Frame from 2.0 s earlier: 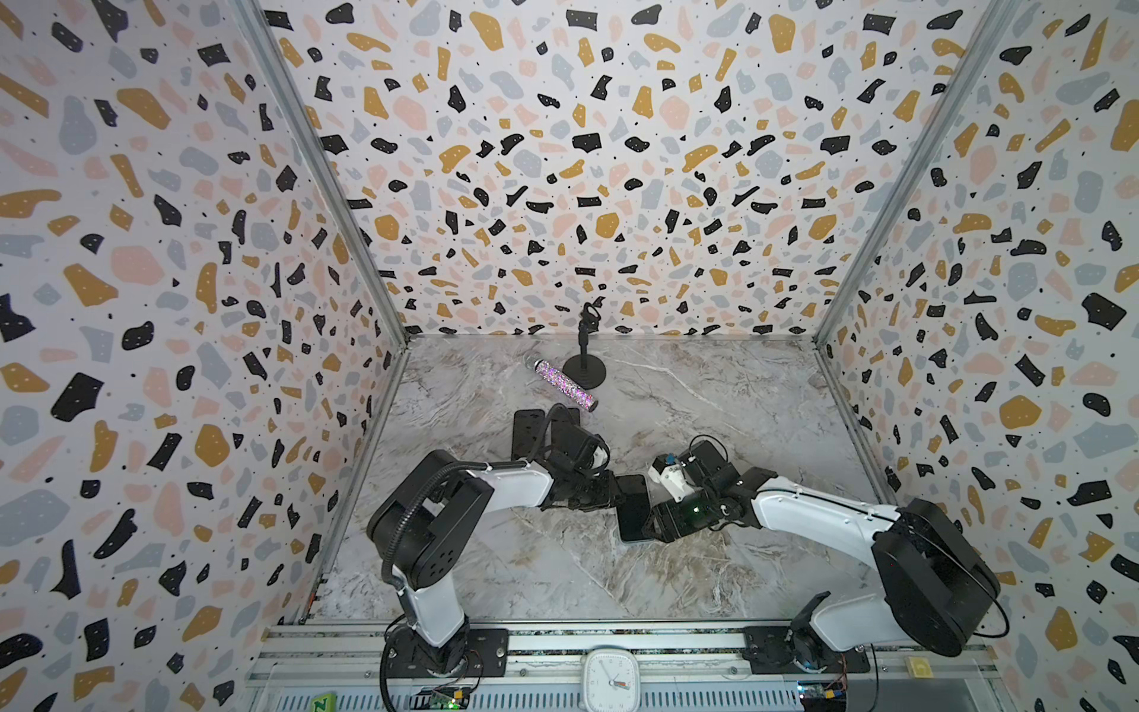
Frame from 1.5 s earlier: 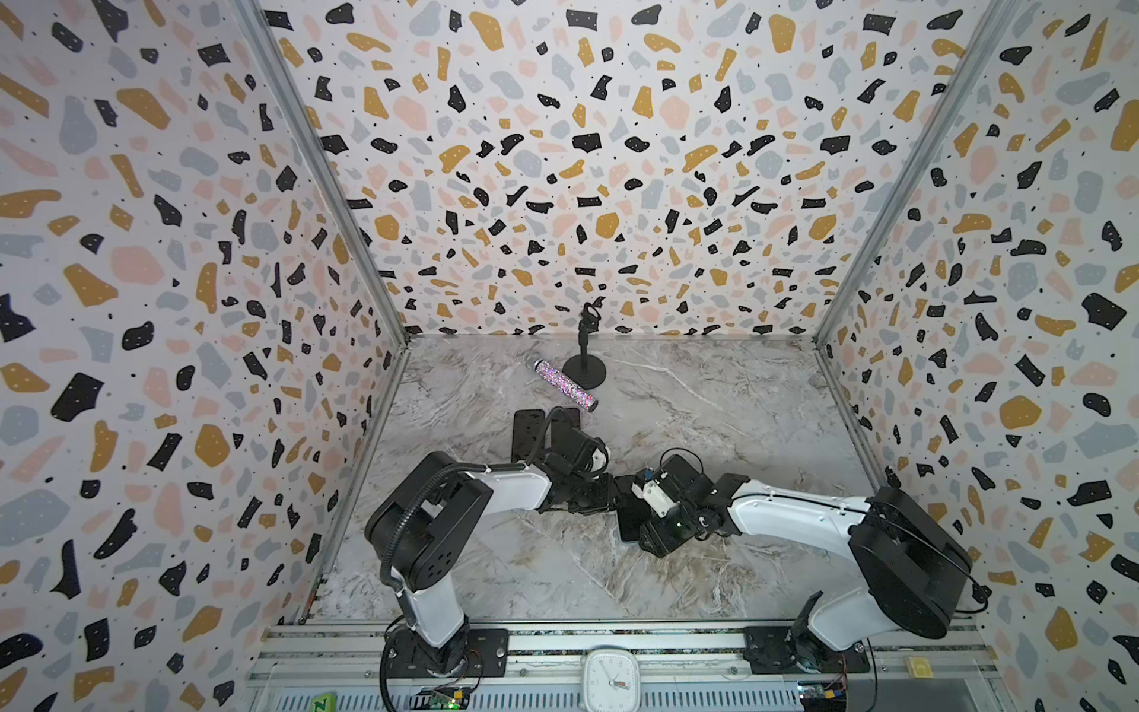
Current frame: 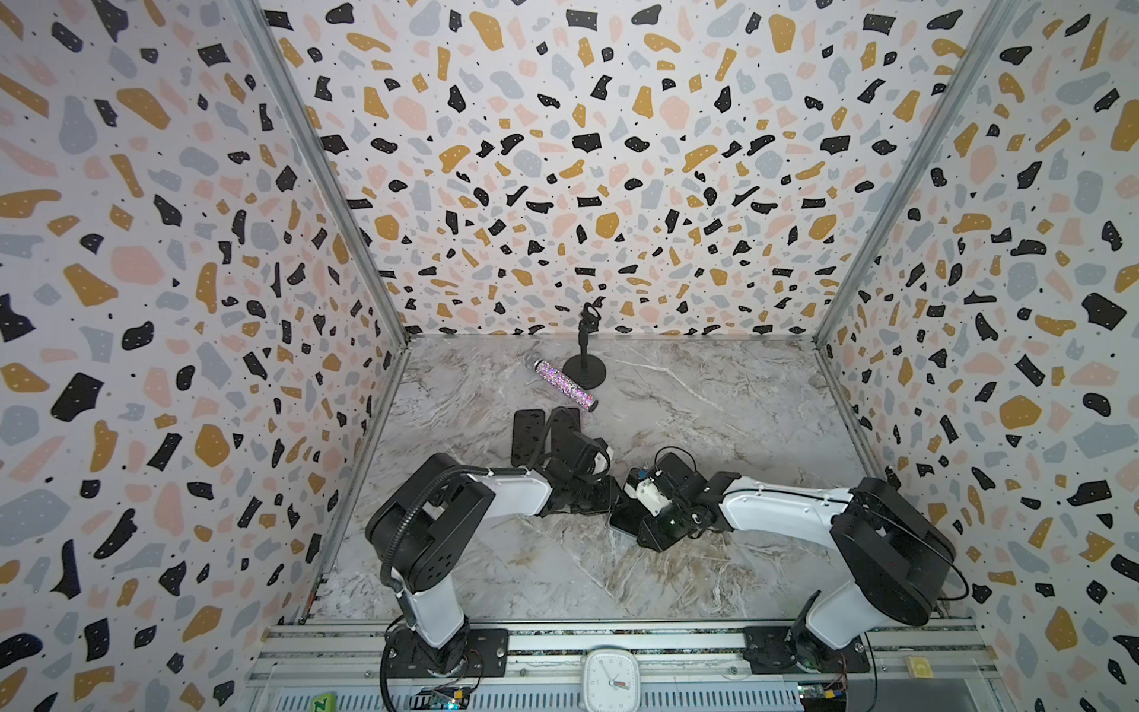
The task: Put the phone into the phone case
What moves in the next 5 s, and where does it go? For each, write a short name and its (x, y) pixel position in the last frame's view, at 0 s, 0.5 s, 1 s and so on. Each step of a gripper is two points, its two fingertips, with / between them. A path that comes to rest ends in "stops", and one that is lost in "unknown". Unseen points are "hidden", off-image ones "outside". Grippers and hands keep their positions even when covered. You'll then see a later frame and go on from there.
robot's left gripper: (618, 506)/(628, 505) (608, 523)/(620, 522) (610, 524)/(622, 523) (611, 525)/(622, 525) (612, 527)/(616, 527) (616, 525)/(617, 525) (616, 525)/(616, 525) (614, 520)/(623, 520) stops
robot's right gripper: (639, 542)/(645, 538) (640, 532)/(650, 527) (637, 522)/(650, 518) (637, 519)/(651, 517) (635, 519)/(649, 516) (634, 518)/(648, 516) (642, 510)/(655, 508) (657, 525)/(668, 525) (649, 531)/(659, 532) (645, 535)/(654, 536) (646, 538)/(650, 539)

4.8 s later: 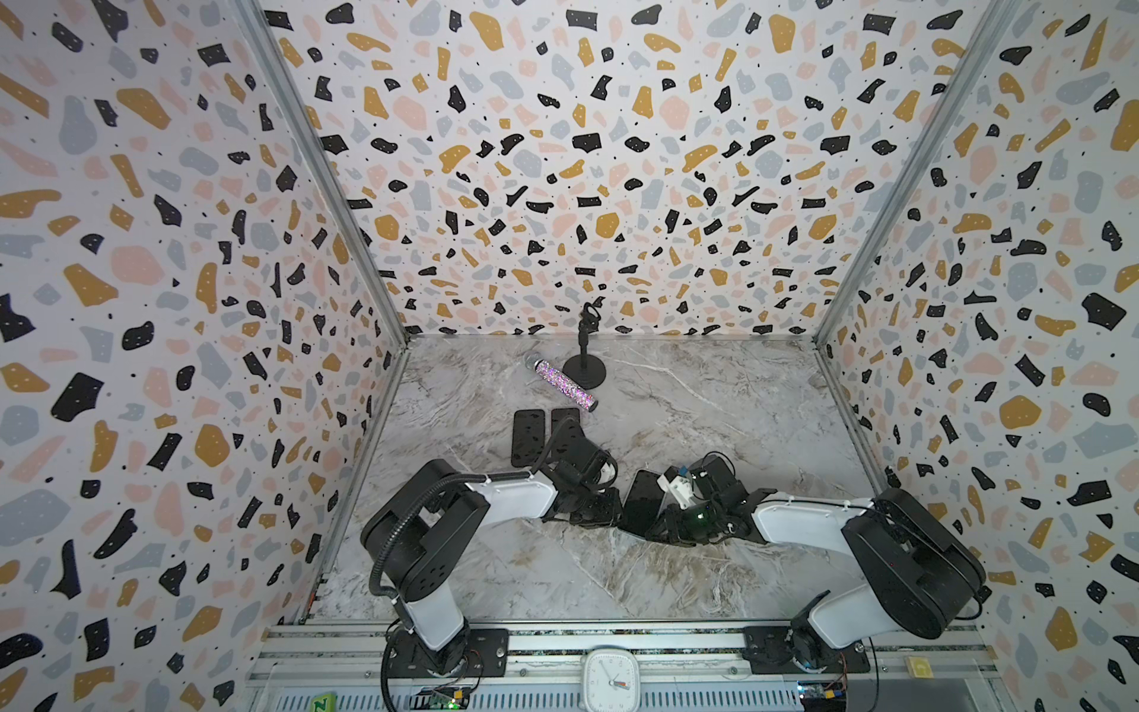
robot's right gripper: (646, 537)/(651, 538) (645, 544)/(647, 544) (650, 535)/(655, 535) (659, 508)/(670, 511) (652, 512)/(658, 513) (651, 512)/(655, 513) (644, 497)/(648, 497) (649, 509)/(654, 508) (650, 521)/(655, 521) stops

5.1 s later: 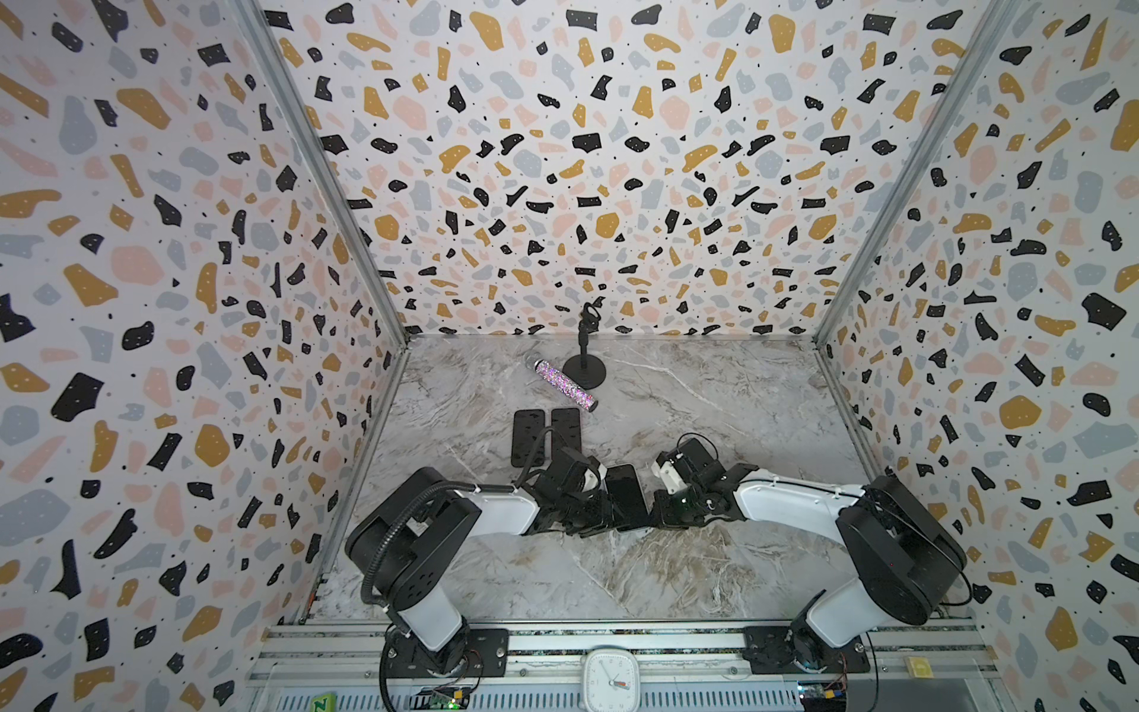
black phone in case: (626, 497) (626, 497) (626, 497) (626, 497) (626, 497) (626, 484) (626, 481) (626, 481) (626, 481) (619, 464) (618, 445)
robot's left gripper: (614, 527)/(628, 522) (613, 527)/(627, 522) (609, 528)/(625, 526) (613, 527)/(621, 526) (614, 525)/(616, 525) (612, 510)/(614, 509) (585, 477)/(620, 477) (603, 478)/(646, 483) (607, 491)/(646, 494) (604, 472)/(635, 473) (605, 438)/(634, 438)
robot's right gripper: (646, 524)/(649, 524) (648, 523)/(650, 523) (644, 517)/(653, 517) (644, 521)/(648, 520) (645, 519)/(648, 519) (640, 495)/(643, 495) (647, 475)/(670, 474) (679, 482)/(706, 485) stops

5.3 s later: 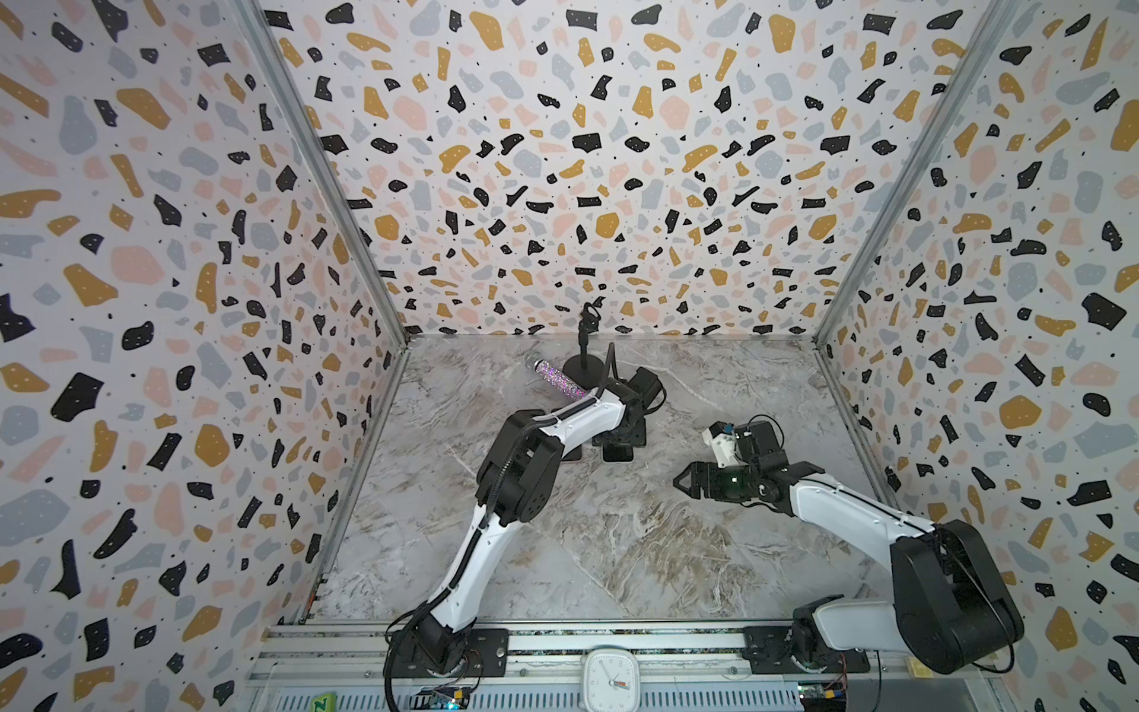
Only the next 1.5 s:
robot's left gripper: (604, 439)/(632, 440) (599, 437)/(638, 438) (537, 415)/(581, 419) (435, 450)/(472, 443)
robot's right gripper: (674, 483)/(701, 486) (673, 477)/(702, 480) (713, 433)/(753, 432) (749, 455)/(795, 456)

